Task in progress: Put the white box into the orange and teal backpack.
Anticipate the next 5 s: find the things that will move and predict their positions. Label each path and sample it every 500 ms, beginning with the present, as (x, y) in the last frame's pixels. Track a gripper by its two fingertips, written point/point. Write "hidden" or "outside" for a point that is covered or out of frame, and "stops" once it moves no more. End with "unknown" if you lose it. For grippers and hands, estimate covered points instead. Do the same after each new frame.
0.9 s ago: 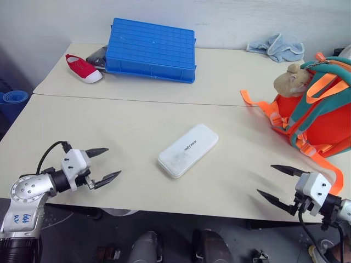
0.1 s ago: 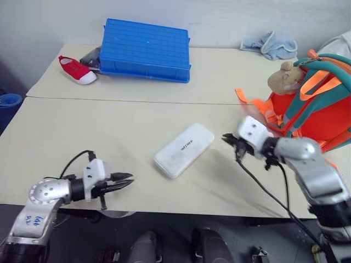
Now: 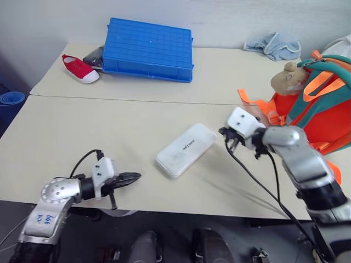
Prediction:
white box: (186, 151) (184, 151) (187, 158) (189, 162) (192, 165) (189, 165) (185, 165) (186, 162) (188, 156) (193, 141) (189, 139)
left gripper: (140, 174)/(141, 176) (157, 172)/(158, 174) (152, 159)/(152, 162) (152, 157)/(153, 158) (151, 155)/(154, 153) (152, 158)/(159, 155) (148, 162)/(159, 156) (154, 162)/(165, 156) (168, 158)/(176, 153) (175, 146)/(180, 146) (171, 145)/(175, 147)
right gripper: (219, 129)/(218, 131) (208, 124)/(207, 125) (219, 149)/(219, 151) (226, 160)/(225, 162) (232, 171)/(231, 173) (224, 166)/(224, 168) (219, 164)/(219, 166) (223, 163)/(221, 166) (232, 165)/(227, 169) (292, 149)/(270, 156) (306, 115)/(288, 118)

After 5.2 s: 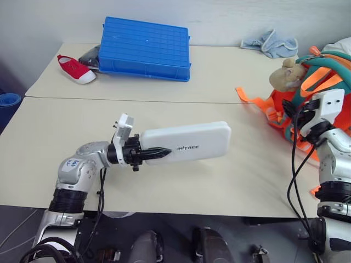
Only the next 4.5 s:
white box: (185, 142) (145, 121) (145, 106) (180, 103) hidden hidden hidden hidden hidden hidden
orange and teal backpack: (318, 102) (278, 114) (256, 125) (256, 125) (259, 124) (256, 123) (254, 123) (255, 123) (253, 124) (255, 127)
beige plush hamster keychain: (287, 77) (228, 103) (201, 120) (208, 122) (211, 123) (211, 122) (213, 125) (216, 125) (194, 120) (178, 136)
left gripper: (168, 148)/(172, 151) (131, 128)/(134, 130) (130, 113)/(133, 116) (161, 110)/(164, 113) (215, 112)/(217, 117) (211, 105)/(209, 121) (194, 107)/(192, 134) (202, 115)/(200, 140) (188, 115)/(186, 124) (172, 130)/(172, 139)
right gripper: (290, 101)/(283, 100) (233, 132)/(230, 134) (215, 151)/(213, 153) (227, 147)/(225, 149) (230, 144)/(227, 146) (230, 142)/(227, 144) (231, 142)/(229, 144) (235, 138)/(232, 141) (240, 136)/(238, 138) (244, 145)/(242, 147)

